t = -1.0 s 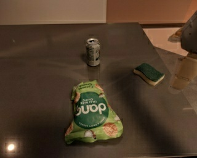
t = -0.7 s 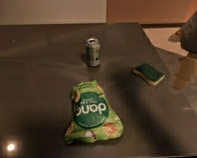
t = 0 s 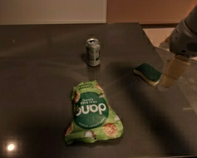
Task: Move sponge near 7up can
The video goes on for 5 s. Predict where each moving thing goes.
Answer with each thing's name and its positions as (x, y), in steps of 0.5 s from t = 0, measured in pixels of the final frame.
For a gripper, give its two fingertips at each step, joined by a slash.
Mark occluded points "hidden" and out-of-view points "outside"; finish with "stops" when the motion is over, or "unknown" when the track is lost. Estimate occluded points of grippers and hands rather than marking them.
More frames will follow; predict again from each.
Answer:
green and yellow sponge: (149, 74) (149, 74) (149, 74) (149, 74) (149, 74) (149, 74) (146, 75) (135, 70) (122, 65) (117, 65) (112, 64)
robot gripper: (161, 89)/(160, 46) (154, 85)/(156, 49) (151, 85)/(153, 53) (150, 87)/(153, 57) (148, 88)/(152, 61) (147, 87)/(150, 65) (145, 84)/(148, 68) (135, 77)/(137, 62) (123, 73)/(124, 57) (118, 72)/(119, 57) (113, 72)/(114, 57)

